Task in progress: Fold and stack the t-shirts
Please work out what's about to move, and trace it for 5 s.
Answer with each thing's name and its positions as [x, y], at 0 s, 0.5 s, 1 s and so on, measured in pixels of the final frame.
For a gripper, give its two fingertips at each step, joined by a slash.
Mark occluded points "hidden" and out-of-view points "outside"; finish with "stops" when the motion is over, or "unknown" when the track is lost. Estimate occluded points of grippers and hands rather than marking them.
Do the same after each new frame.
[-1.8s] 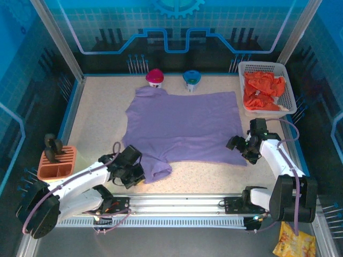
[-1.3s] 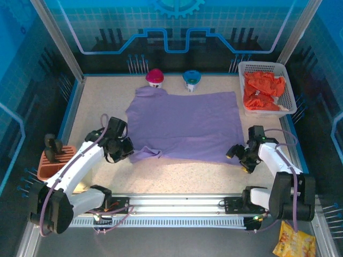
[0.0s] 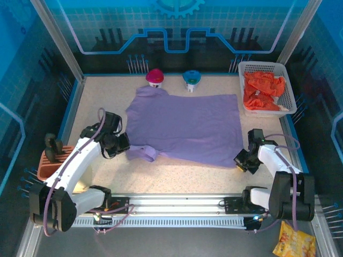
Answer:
purple t-shirt: [183, 128] [183, 127] [183, 127] [181, 123] [175, 125] [175, 142] [176, 145] [176, 126] [176, 129] stops
robot's left gripper: [117, 145]/[117, 145] [116, 144]/[116, 144] [116, 144]/[116, 144] [115, 138]/[116, 138] [92, 114]/[92, 114] [69, 85]/[69, 85] [120, 78]/[120, 78] [133, 78]/[133, 78] [127, 95]/[127, 95] [120, 102]/[120, 102] [120, 111]/[120, 111]
robot's right gripper: [242, 166]/[242, 167] [236, 156]/[245, 164] [239, 160]/[242, 163] [240, 145]/[240, 145] [252, 120]/[253, 120] [274, 111]/[274, 112] [243, 115]/[243, 115] [232, 101]/[232, 101] [234, 109]/[235, 109] [235, 118]/[236, 118] [236, 119]/[236, 119]

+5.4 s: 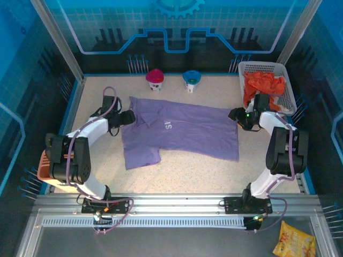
robot's left gripper: [112, 121]/[123, 116] [130, 114]/[137, 110] [129, 106]/[135, 103] [130, 111]/[136, 109] [134, 113]/[135, 113] [141, 110]/[143, 110] [133, 121]/[141, 119] [122, 134]/[129, 131] [129, 126]/[132, 124] stops
robot's right gripper: [232, 116]/[239, 123] [230, 118]/[239, 126] [229, 119]/[238, 127] [228, 119]/[237, 127] [228, 119]/[237, 127] [229, 119]/[237, 127] [228, 120]/[236, 128] [224, 122]/[233, 129] [192, 122]/[199, 126] [165, 121]/[168, 122] [155, 123]/[158, 125]

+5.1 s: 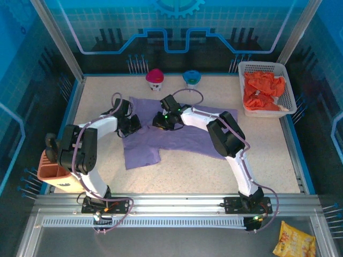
robot's left gripper: [131, 126]/[131, 126] [130, 126]/[130, 126] [122, 119]/[122, 119] [121, 122]/[121, 122] [116, 130]/[119, 128] [125, 129]/[128, 126] [124, 118]/[127, 117] [120, 114]/[125, 113] [123, 115]/[127, 114] [124, 114]/[124, 114] [113, 111]/[114, 111]
robot's right gripper: [155, 123]/[158, 125] [156, 124]/[157, 125] [156, 123]/[156, 123] [159, 123]/[159, 123] [161, 127]/[161, 127] [161, 127]/[161, 127] [161, 128]/[162, 128] stops

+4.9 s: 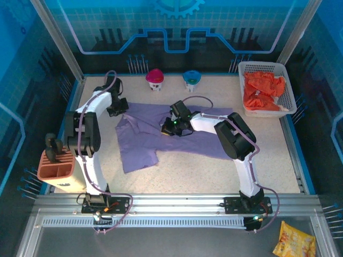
robot's left gripper: [113, 111]/[114, 111] [113, 113]/[117, 111] [128, 126]/[131, 125] [129, 129]/[131, 129] [127, 126]/[127, 126] [125, 128]/[129, 126] [127, 131]/[130, 130] [126, 128]/[127, 128] [120, 128]/[124, 126] [123, 126]/[129, 124] [123, 124]/[128, 122]

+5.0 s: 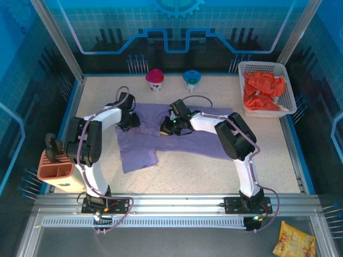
robot's left gripper: [123, 124]/[128, 122] [128, 123]/[128, 123] [120, 123]/[120, 123] [118, 128]/[118, 128] [112, 129]/[119, 127] [114, 105]/[122, 100] [125, 107]/[131, 102] [120, 104]/[126, 99] [112, 125]/[119, 118] [111, 153]/[119, 147] [109, 159]/[117, 153]
robot's right gripper: [161, 130]/[161, 130] [161, 130]/[161, 130] [161, 130]/[161, 130] [159, 127]/[159, 127] [157, 131]/[164, 133] [166, 113]/[178, 117] [197, 109]/[208, 116] [207, 107]/[217, 113] [216, 116]/[228, 122] [224, 146]/[235, 152] [224, 148]/[233, 154]

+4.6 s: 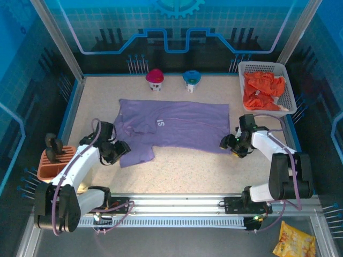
purple t-shirt: [169, 129] [169, 129] [169, 129] [169, 129] [169, 129] [170, 130] [171, 128] [173, 123] [173, 120] stops
robot's left gripper: [111, 156]/[119, 150] [109, 159]/[117, 153] [112, 163]/[120, 158] [109, 165]/[117, 159] [110, 164]/[117, 160] [112, 162]/[113, 162] [114, 149]/[114, 149] [114, 123]/[114, 123] [114, 113]/[114, 113] [115, 108]/[115, 108] [117, 107]/[118, 107]
robot's right gripper: [224, 146]/[234, 152] [224, 148]/[233, 154] [225, 149]/[233, 154] [225, 149]/[230, 153] [227, 149]/[227, 150] [230, 148]/[230, 148] [231, 146]/[231, 146] [229, 132]/[230, 132] [228, 127]/[228, 127] [227, 125]/[227, 125] [224, 121]/[230, 126]

